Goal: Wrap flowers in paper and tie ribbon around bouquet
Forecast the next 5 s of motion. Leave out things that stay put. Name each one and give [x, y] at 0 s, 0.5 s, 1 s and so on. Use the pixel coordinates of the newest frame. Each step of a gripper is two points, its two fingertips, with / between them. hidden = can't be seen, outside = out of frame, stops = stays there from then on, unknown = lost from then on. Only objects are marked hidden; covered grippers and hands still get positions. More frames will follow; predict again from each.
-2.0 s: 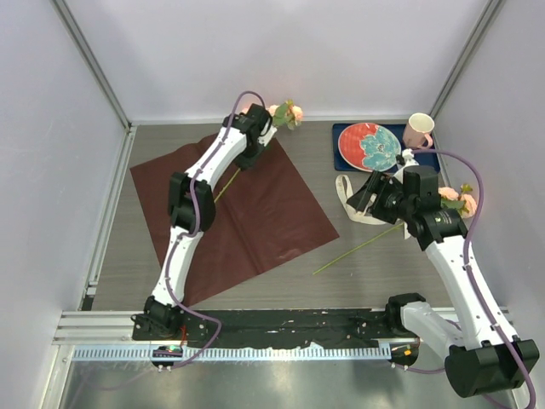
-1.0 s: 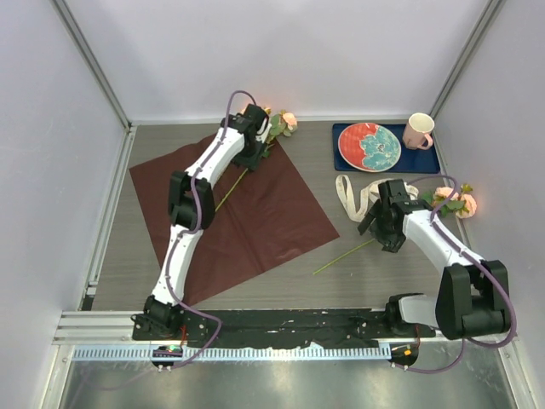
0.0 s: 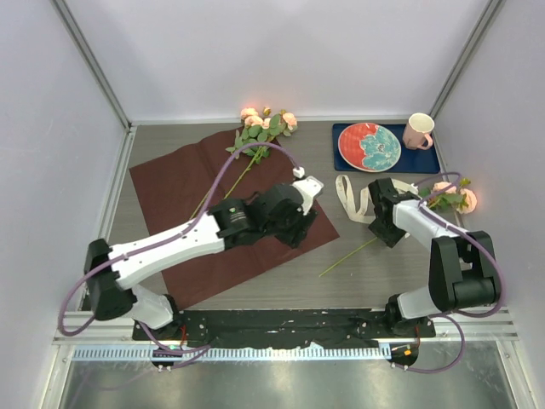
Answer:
peach rose stem with bud: [402, 223] [401, 223] [415, 233] [410, 213] [321, 168] [281, 162] [258, 159] [253, 159] [248, 162] [243, 164] [240, 166]
robot's left gripper: [294, 226]/[306, 236] [274, 236]/[286, 245] [267, 235]/[280, 244] [252, 230]/[268, 239] [219, 228]/[241, 232] [197, 207]/[214, 200] [185, 188]/[193, 183] [191, 204]/[193, 203] [196, 214]/[197, 213] [185, 203]/[196, 199] [251, 230]/[259, 229]
robot's right gripper: [380, 236]/[389, 245] [381, 233]/[390, 241] [403, 243]/[403, 243] [404, 229]/[404, 229] [300, 181]/[300, 181] [255, 169]/[255, 169] [255, 172]/[255, 172] [241, 175]/[241, 175] [236, 179]/[237, 180] [228, 172]/[247, 175] [303, 188]/[321, 190]

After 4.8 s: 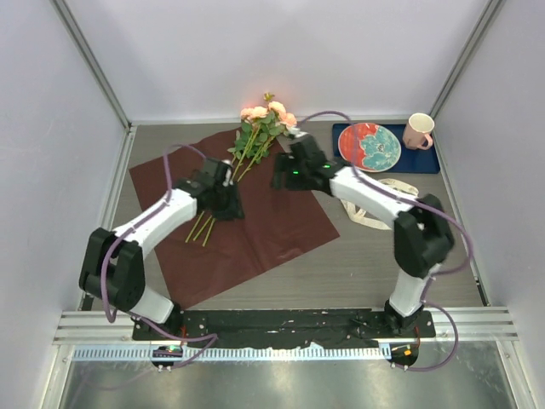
robot's left gripper: [234, 218]/[243, 216] [257, 237]/[264, 237] [257, 248]/[264, 248] [260, 257]/[268, 256] [261, 259]/[269, 258] [264, 261]/[274, 260] [279, 234]/[289, 233] [275, 240]/[282, 239] [279, 243]/[287, 242] stops
robot's right gripper: [273, 186]/[292, 186] [310, 204]/[328, 207] [313, 215]/[331, 217] [316, 221]/[335, 223] [314, 229]/[327, 231] [320, 229]/[339, 232] [326, 233]/[345, 236] [315, 229]/[333, 232] [308, 230]/[318, 235] [309, 227]/[318, 237] [306, 229]/[313, 239]

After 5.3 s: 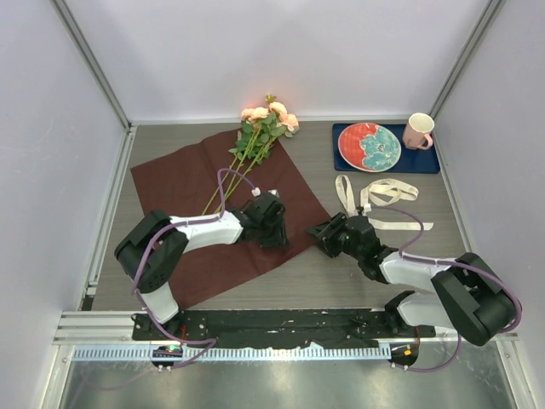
maroon and red wrapping paper: [230, 215] [231, 215] [233, 216] [235, 218] [235, 218] [237, 218] [238, 218] [238, 218] [237, 214] [237, 207] [237, 202]
robot's left gripper: [280, 246]/[288, 245] [277, 250]/[287, 249] [229, 219]/[239, 215] [201, 226]/[202, 226] [208, 230]/[209, 229] [181, 214]/[195, 206] [179, 225]/[194, 215] [180, 225]/[194, 216] [179, 220]/[193, 211] [184, 217]/[196, 209] [186, 231]/[193, 225]
robot's right gripper: [307, 230]/[312, 239] [314, 238]/[314, 238] [320, 238]/[320, 238] [321, 239]/[321, 239] [321, 237]/[321, 237] [279, 261]/[297, 252] [233, 302]/[237, 281] [209, 306]/[211, 288] [208, 283]/[208, 283] [216, 252]/[216, 252] [215, 240]/[215, 240]

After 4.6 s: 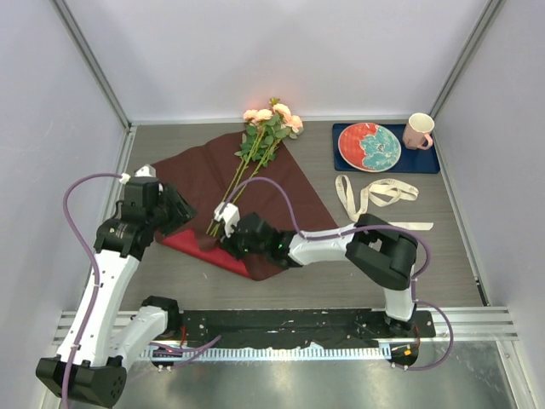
maroon and red wrapping paper: [238, 204] [237, 201] [236, 198] stops
robot's left gripper: [184, 218]/[195, 211] [186, 236]/[193, 231] [199, 239]/[203, 236] [203, 230]/[205, 228] [195, 225]/[195, 225] stops
robot's right gripper: [220, 247]/[220, 247] [216, 236]/[216, 236] [218, 218]/[218, 218] [222, 209]/[222, 209] [218, 207]/[219, 206] [219, 205]/[223, 201] [210, 215]/[220, 209] [229, 239]/[230, 238] [258, 251]/[259, 250] [289, 255]/[290, 255] [229, 216]/[232, 214]

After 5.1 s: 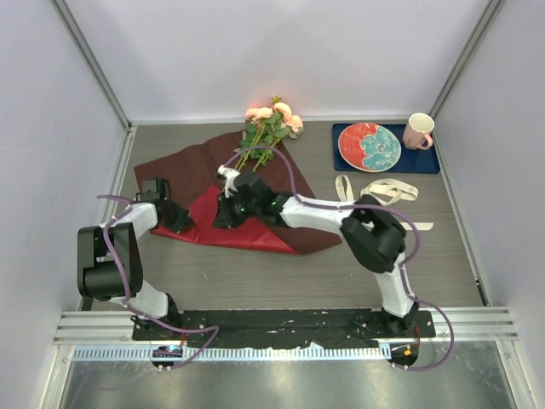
robot's left gripper: [193, 225]/[193, 225] [190, 227]/[194, 221] [175, 234]/[175, 234] [153, 237]/[153, 237] [153, 253]/[156, 234] [161, 239]/[162, 232] [163, 237]/[163, 235] [163, 237]/[163, 237] [175, 252]/[175, 252] [179, 260]/[181, 247] [180, 256]/[181, 242]
robot's right gripper: [215, 225]/[216, 224] [218, 235]/[218, 235] [217, 235]/[217, 235] [218, 234]/[218, 234] [219, 234]/[219, 234] [219, 234]/[219, 234] [200, 230]/[201, 230] [184, 236]/[184, 236] [195, 241]/[195, 241] stops

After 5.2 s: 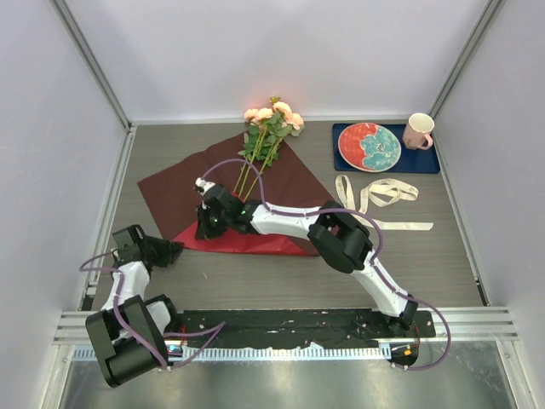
maroon and red wrapping paper: [238, 201] [238, 201] [239, 200] [240, 200] [241, 201] [241, 201] [248, 201] [260, 201] [269, 201] stops
robot's left gripper: [180, 248]/[181, 244] [178, 243]/[178, 243] [190, 239]/[190, 239] [206, 236]/[207, 235] [175, 251]/[181, 232] [183, 241]/[183, 240] [200, 229]/[200, 229] [221, 234]/[221, 234] [230, 238]/[230, 238] [237, 237]/[237, 237] [241, 238]/[241, 238]
robot's right gripper: [197, 238]/[197, 238] [202, 237]/[202, 237] [207, 239]/[207, 239] [211, 238]/[211, 238] [211, 238]/[211, 238] [211, 238]/[211, 238] [214, 237]/[214, 237] [231, 226]/[231, 226] [246, 207]/[257, 209] [232, 210]/[248, 212] [242, 214]/[248, 215]

